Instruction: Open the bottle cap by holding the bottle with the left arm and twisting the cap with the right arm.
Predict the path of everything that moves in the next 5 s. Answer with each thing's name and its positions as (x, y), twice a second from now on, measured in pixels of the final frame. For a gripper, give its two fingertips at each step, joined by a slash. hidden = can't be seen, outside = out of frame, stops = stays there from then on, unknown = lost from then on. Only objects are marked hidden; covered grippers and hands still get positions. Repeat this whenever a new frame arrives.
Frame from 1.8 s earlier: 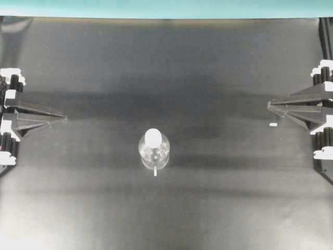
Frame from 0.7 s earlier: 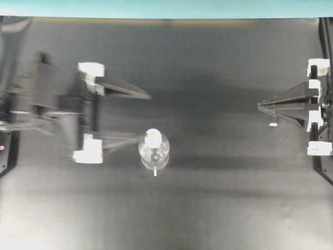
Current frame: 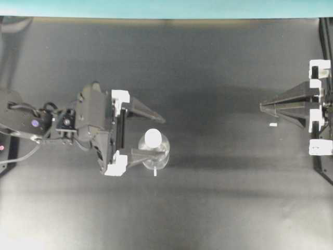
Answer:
robot's left gripper: (170, 113)/(168, 153) (174, 132)/(172, 167) (172, 138)/(171, 171) (166, 141)/(165, 172) stops
robot's right gripper: (266, 110)/(266, 105) (265, 110)/(266, 105) (265, 109)/(266, 105) (268, 112)/(268, 107) (261, 133)/(261, 127) (220, 146)/(237, 119) (155, 137)/(185, 119) (136, 141)/(167, 124) (140, 145)/(168, 128) (148, 143)/(163, 131) (153, 146)/(157, 128)

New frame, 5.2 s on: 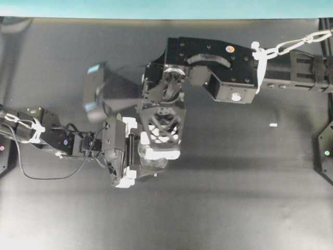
white bottle cap: (152, 138) (152, 138) (152, 138) (151, 138) (151, 138) (152, 139) (152, 139) (152, 140) (152, 142) (153, 144) (154, 147)
robot's right gripper: (156, 146)/(154, 128) (161, 146)/(151, 130) (162, 146)/(151, 130) (165, 147)/(146, 115) (158, 151)/(168, 115) (139, 142)/(167, 118) (140, 145)/(167, 122) (150, 145)/(163, 132) (152, 147)/(161, 131) (157, 150)/(153, 132) (161, 153)/(150, 136)

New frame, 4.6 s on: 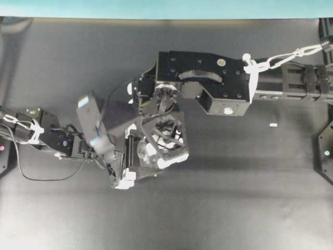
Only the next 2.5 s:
white bottle cap: (153, 145) (154, 148) (155, 150) (165, 152) (180, 155) (195, 158)
robot's left gripper: (164, 146)/(163, 174) (163, 147)/(162, 176) (163, 147)/(162, 176) (162, 146)/(161, 174) (163, 142)/(162, 170) (168, 137)/(168, 168)
robot's right gripper: (159, 150)/(152, 133) (161, 154)/(151, 138) (159, 153)/(149, 135) (167, 159)/(149, 125) (185, 153)/(170, 117) (188, 155)/(184, 117)

